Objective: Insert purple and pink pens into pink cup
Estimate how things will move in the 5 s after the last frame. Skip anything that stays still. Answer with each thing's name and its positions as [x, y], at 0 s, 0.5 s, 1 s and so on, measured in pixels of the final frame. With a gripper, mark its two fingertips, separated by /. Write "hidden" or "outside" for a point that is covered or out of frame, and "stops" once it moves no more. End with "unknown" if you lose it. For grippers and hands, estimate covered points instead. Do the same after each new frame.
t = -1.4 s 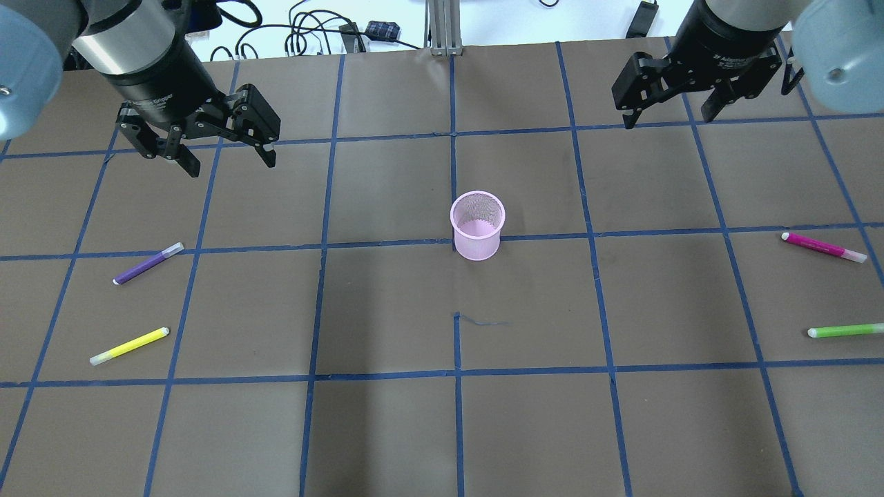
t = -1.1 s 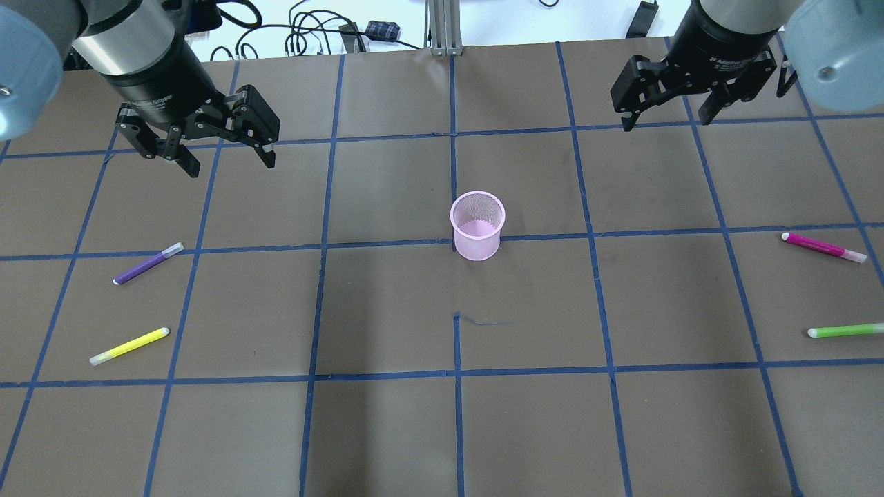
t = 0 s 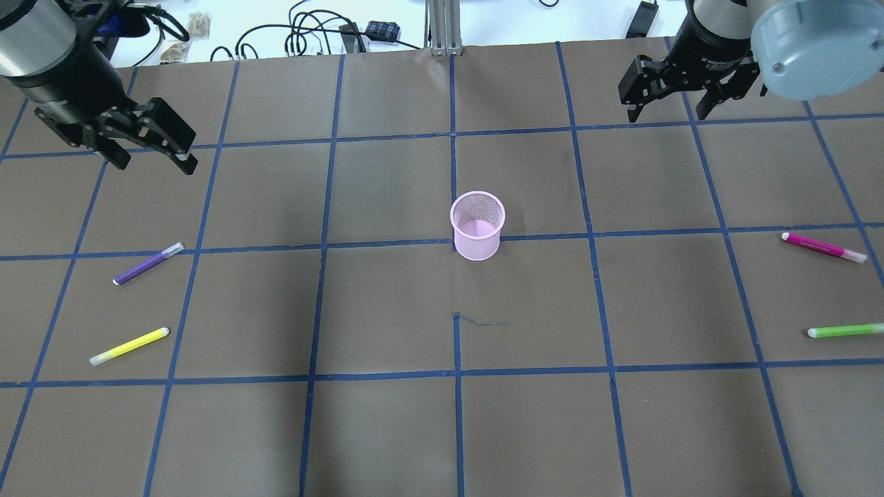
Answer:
purple pen: [148, 264] [148, 264] [148, 264] [148, 264] [148, 264] [148, 264] [148, 264] [148, 262] [144, 258] [132, 243] [133, 218]
pink pen: [823, 247] [823, 247] [823, 247] [823, 247] [823, 247] [823, 247] [823, 247] [822, 248] [818, 234] [789, 187] [707, 146]
robot's left gripper: [130, 165]/[191, 169] [57, 188]/[102, 202] [29, 216]/[54, 242] [49, 224]/[54, 262] [77, 244]/[74, 285] [105, 248]/[103, 289] [121, 251]/[119, 289] [126, 262]/[125, 279] [123, 267]/[123, 270] [111, 257]/[111, 260] [103, 232]/[104, 234]
robot's right gripper: [633, 118]/[696, 116] [643, 98]/[705, 94] [690, 129]/[746, 120] [777, 207]/[817, 184] [796, 261]/[818, 224] [796, 262]/[813, 228] [795, 257]/[808, 229] [797, 249]/[804, 235] [804, 237]/[809, 227] [790, 194]/[798, 184] [693, 132]/[703, 123]

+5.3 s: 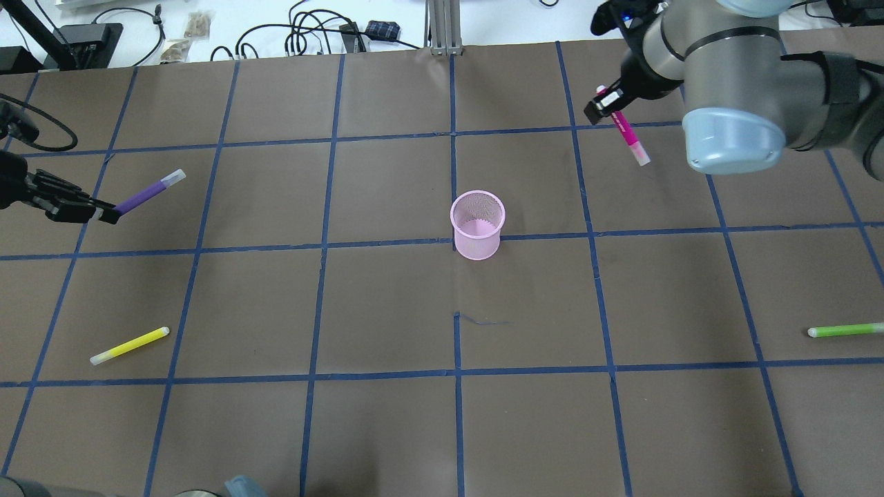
purple pen: [142, 196] [176, 175] [210, 164] [243, 172] [262, 175] [280, 178] [313, 182] [366, 187] [418, 193] [455, 191] [473, 211]
pink pen: [623, 126] [531, 126] [470, 137] [475, 163] [476, 176] [476, 190] [477, 201] [480, 210] [482, 219] stops
robot's left gripper: [116, 216]/[118, 218] [150, 191]/[153, 192] [196, 184]/[200, 182] [238, 187]/[242, 183] [277, 189]/[280, 184] [286, 189]/[289, 184] [288, 189]/[291, 184] [331, 191]/[334, 185] [420, 189]/[422, 183] [455, 181]/[457, 176] [476, 202]/[478, 197]
robot's right gripper: [604, 114]/[616, 106] [480, 103]/[495, 98] [454, 117]/[469, 112] [463, 141]/[477, 137] [461, 150]/[474, 145] [463, 169]/[476, 165] [459, 169]/[488, 161] [462, 129]/[513, 118] [517, 82]/[569, 78] [565, 79]/[621, 80] [589, 94]/[650, 92]

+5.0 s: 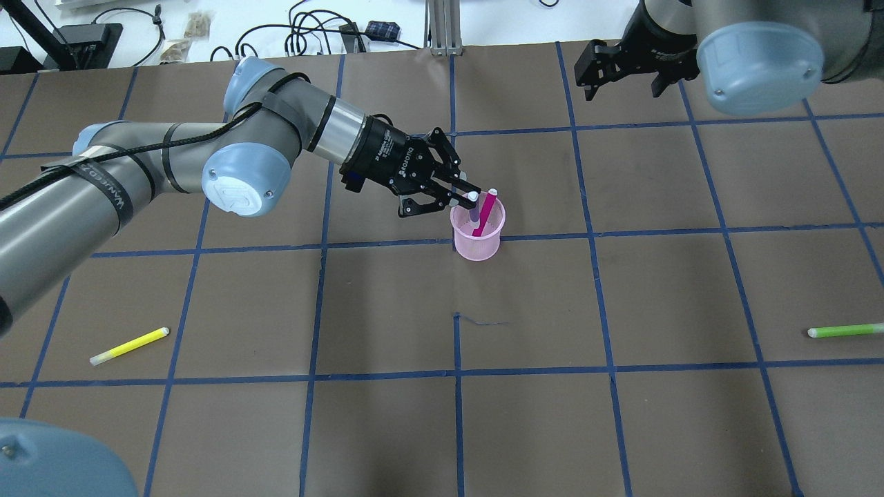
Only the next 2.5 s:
robot's left gripper: [476, 203]/[478, 198] [468, 218]/[481, 179] [436, 196]/[457, 139] [360, 170]/[401, 120] [251, 178]/[314, 163] [216, 176]/[284, 173]
robot's right gripper: [590, 95]/[651, 92] [599, 108]/[664, 104] [600, 113]/[665, 110] [606, 119]/[675, 116] [622, 138]/[698, 134] [624, 123]/[701, 119]

